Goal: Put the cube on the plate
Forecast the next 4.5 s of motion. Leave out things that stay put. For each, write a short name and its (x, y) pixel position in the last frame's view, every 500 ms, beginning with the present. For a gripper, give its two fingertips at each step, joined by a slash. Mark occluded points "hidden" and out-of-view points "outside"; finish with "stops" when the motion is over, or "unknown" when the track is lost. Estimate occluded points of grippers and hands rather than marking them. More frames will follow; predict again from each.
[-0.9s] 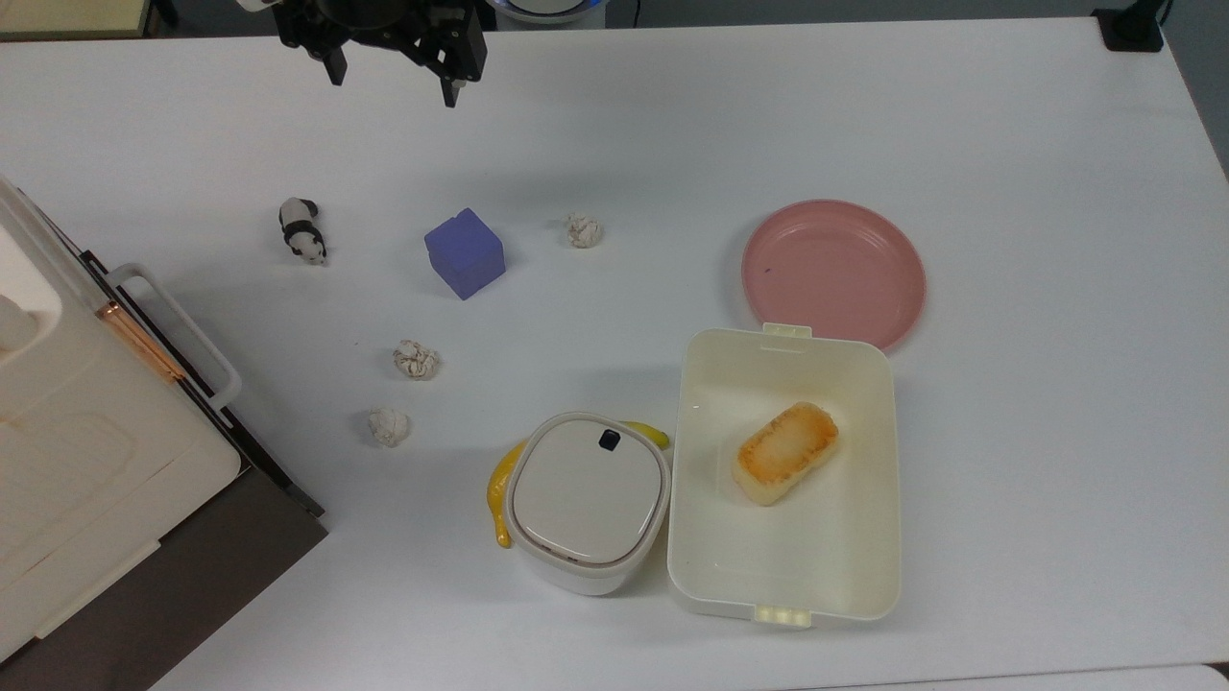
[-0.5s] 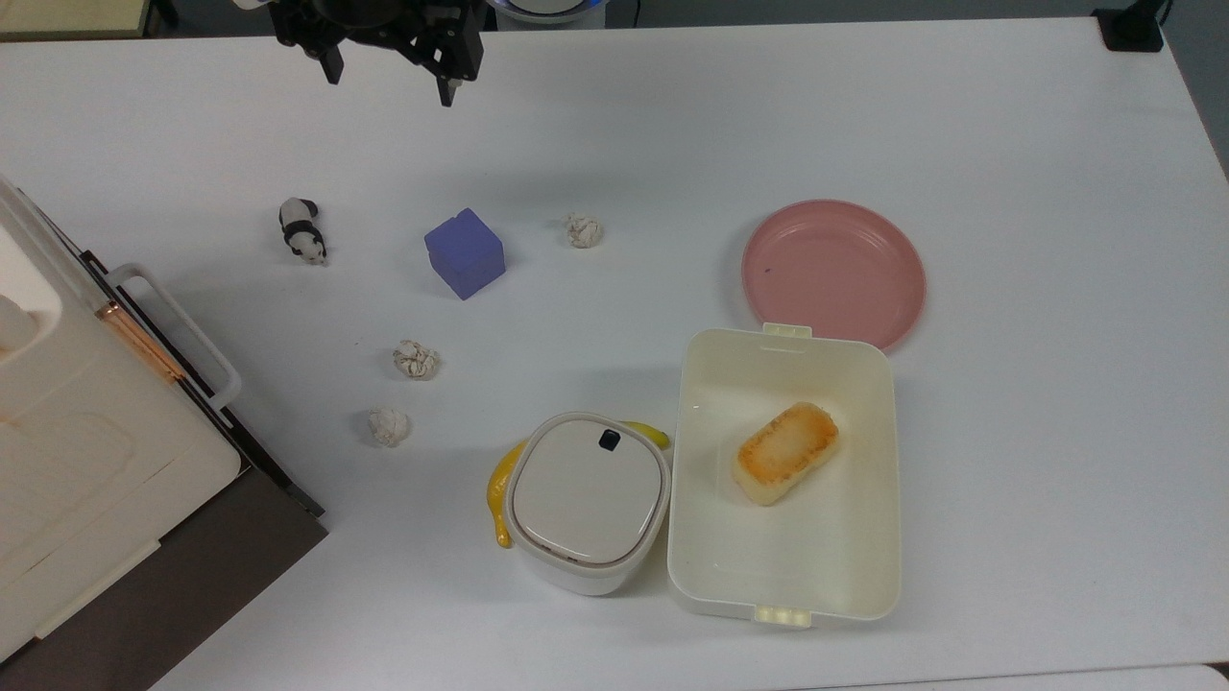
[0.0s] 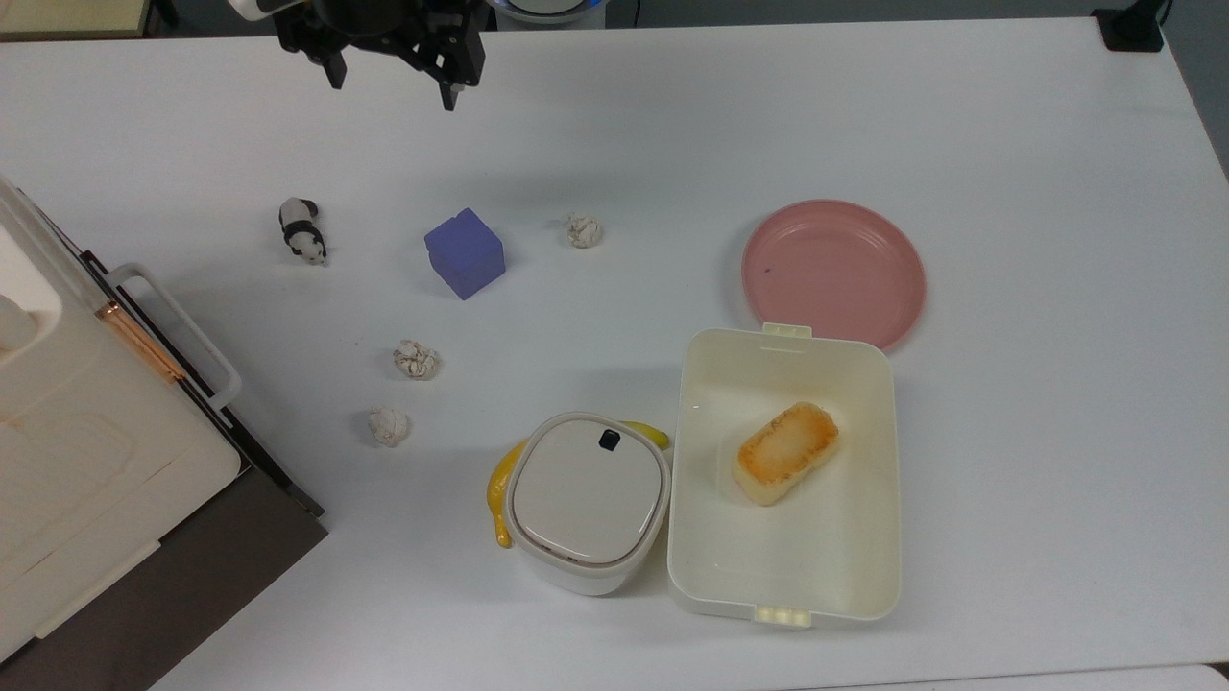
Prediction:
purple cube: (465, 253) (465, 253) (465, 253) (471, 245) (483, 236) (495, 223) (565, 201) (702, 210) (812, 252) (812, 265)
gripper: (347, 80)/(447, 100) (421, 124)/(518, 133) (396, 234)/(482, 214) (433, 264)/(504, 232) (451, 259)/(518, 225) (468, 251)/(528, 224) (527, 212)/(576, 193) (695, 222)/(748, 216) (782, 255)/(853, 260) (741, 174)/(833, 184)

